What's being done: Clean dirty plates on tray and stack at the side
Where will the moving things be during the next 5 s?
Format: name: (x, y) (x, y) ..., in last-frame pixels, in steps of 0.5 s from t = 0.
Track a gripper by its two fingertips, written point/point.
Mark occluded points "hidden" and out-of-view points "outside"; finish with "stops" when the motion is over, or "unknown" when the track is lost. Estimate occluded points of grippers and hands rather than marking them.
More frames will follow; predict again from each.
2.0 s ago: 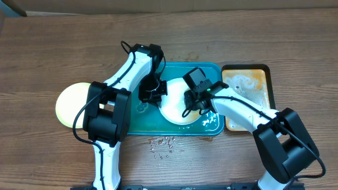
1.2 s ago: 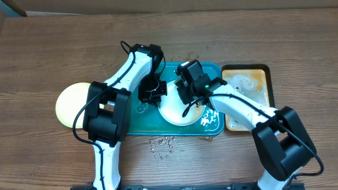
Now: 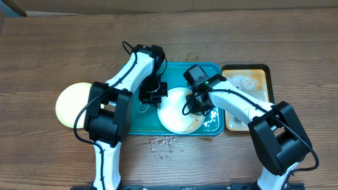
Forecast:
white plate: (181, 110) (182, 108) (181, 104) (181, 103) (182, 102) (182, 105) (182, 106) (182, 106) (177, 102) (172, 98) (162, 94)
green and yellow sponge: (196, 107) (194, 110) (188, 100) (190, 105) (192, 91) (195, 106) (195, 109) (194, 107) (212, 97) (235, 87) (239, 96)
robot's left gripper: (158, 108)/(158, 108) (157, 108)/(157, 108) (158, 107)/(158, 107) (158, 107)/(158, 107) (159, 107)/(159, 107) (158, 108)/(158, 108) (159, 108)/(159, 108) (158, 108)/(159, 108) (158, 107)/(158, 107) (148, 101)/(148, 101) (140, 86)/(141, 86)
robot's right gripper: (195, 109)/(196, 109) (189, 117)/(189, 117) (189, 98)/(191, 97) (188, 111)/(189, 111) (193, 91)/(197, 90) (192, 112)/(194, 112) (190, 89)/(193, 88) (189, 106)/(193, 106) (200, 100)/(200, 100) (235, 87)/(236, 87) (240, 98)/(240, 98)

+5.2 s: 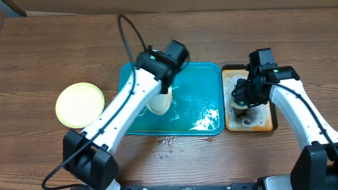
white plate: (158, 93) (145, 104) (146, 105) (146, 106) (146, 107) (146, 108) (146, 108) (151, 106) (156, 104) (146, 92) (144, 86)
robot's left gripper: (143, 85)/(143, 85) (148, 78)/(148, 78) (128, 87)/(143, 86) (120, 89)/(138, 88) (127, 100)/(143, 100) (120, 102)/(135, 100) (121, 107)/(136, 106) (130, 108)/(132, 108) (135, 109)/(135, 109) (125, 93)/(125, 93) (117, 87)/(117, 87)

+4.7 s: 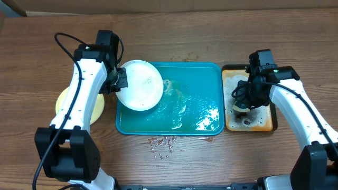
white plate: (139, 85) (147, 87) (147, 86) (146, 87) (146, 84) (148, 78) (150, 77) (150, 77) (150, 78) (147, 81) (141, 89)
robot's left gripper: (116, 90)/(116, 90) (124, 86)/(124, 86) (128, 84)/(128, 84) (127, 85)/(127, 85) (124, 84)/(124, 84) (138, 75)/(138, 75) (137, 73)/(138, 73) (137, 73)/(138, 73) (137, 73)/(137, 73) (134, 78)/(134, 78) (117, 92)/(117, 92)

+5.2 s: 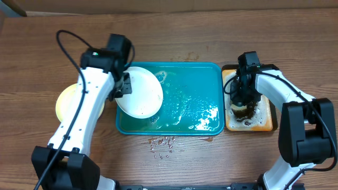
white plate: (138, 92) (126, 90) (112, 88) (67, 91) (76, 101) (80, 105) stops
robot's left gripper: (115, 94)/(115, 94) (100, 97)/(100, 97) (86, 98)/(86, 98) (48, 110)/(48, 110) (49, 119)/(57, 109) (80, 109)/(95, 96) (98, 131)/(123, 121) (90, 124)/(118, 118) (83, 123)/(114, 118) stops
robot's right gripper: (237, 100)/(239, 100) (234, 101)/(245, 102) (241, 87)/(254, 88) (245, 91)/(258, 92) (244, 92)/(257, 93) (227, 81)/(249, 81) (227, 93)/(253, 94) (240, 107)/(268, 105) (244, 114)/(273, 111) (244, 114)/(273, 111) (254, 110)/(287, 105)

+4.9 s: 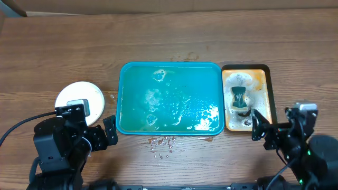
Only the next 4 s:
robot's left gripper: (83, 123)/(114, 118) (83, 123)/(114, 118) (83, 123)/(113, 118) (83, 123)/(113, 118) (83, 123)/(113, 118) (85, 121)/(117, 119) (96, 118)/(124, 119) (97, 108)/(126, 109) (100, 111)/(128, 112)
robot's right gripper: (253, 112)/(285, 108) (248, 105)/(279, 98) (242, 108)/(270, 103) (241, 110)/(268, 106) stops

